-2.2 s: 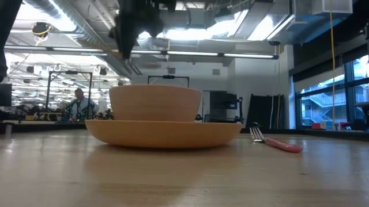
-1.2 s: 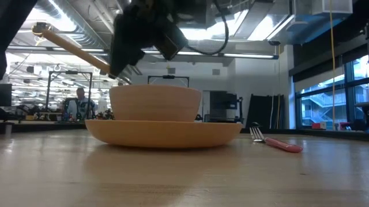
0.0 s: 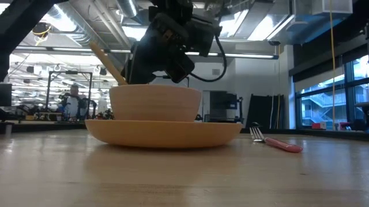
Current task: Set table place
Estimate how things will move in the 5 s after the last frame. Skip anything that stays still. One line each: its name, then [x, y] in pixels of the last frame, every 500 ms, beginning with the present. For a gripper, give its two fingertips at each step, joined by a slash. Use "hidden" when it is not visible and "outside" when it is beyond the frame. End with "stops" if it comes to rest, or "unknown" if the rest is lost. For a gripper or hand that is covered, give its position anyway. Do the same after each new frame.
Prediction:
spoon with orange handle: [124, 82] [124, 88] [123, 91] [123, 91] [123, 91] [123, 91] [123, 91] [126, 91] [131, 91] [137, 91] [140, 91]
peach bowl: [155, 109] [158, 109] [160, 109] [160, 109] [160, 109] [160, 109] [160, 109] [162, 109] [168, 110] [175, 110] [178, 110]
orange plate: [163, 133] [163, 133] [163, 133] [163, 133] [163, 133] [163, 133] [163, 133] [165, 133] [170, 134] [175, 134] [177, 134]
robot's left gripper: [127, 93]/[129, 90] [133, 101]/[136, 99] [138, 101]/[141, 98] [171, 78]/[175, 73] [165, 62]/[165, 62] [126, 93]/[126, 93] [122, 91]/[122, 91] [105, 93]/[105, 93] [115, 97]/[115, 97] [120, 98]/[120, 98] [128, 99]/[128, 99]

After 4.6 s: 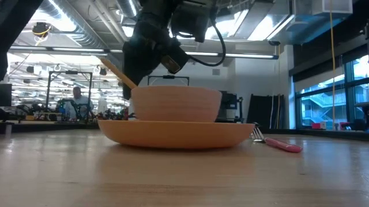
robot's left gripper: [124, 98]/[124, 98] [128, 99]/[128, 99] [125, 91]/[125, 91] [149, 12]/[149, 12] outside outside outside outside outside outside outside

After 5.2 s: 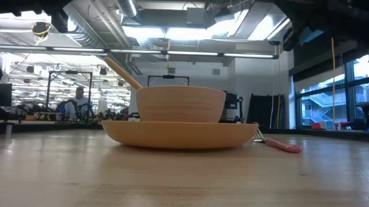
robot's left gripper: outside [88, 8]/[88, 8] [89, 11]/[89, 11] [91, 25]/[91, 25] stops
robot's right gripper: outside [270, 13]/[270, 14] [269, 25]/[268, 26] [276, 37]/[276, 38] [277, 40]/[277, 42] [292, 17]/[291, 18] [302, 31]/[301, 32] [303, 41]/[302, 42] stops

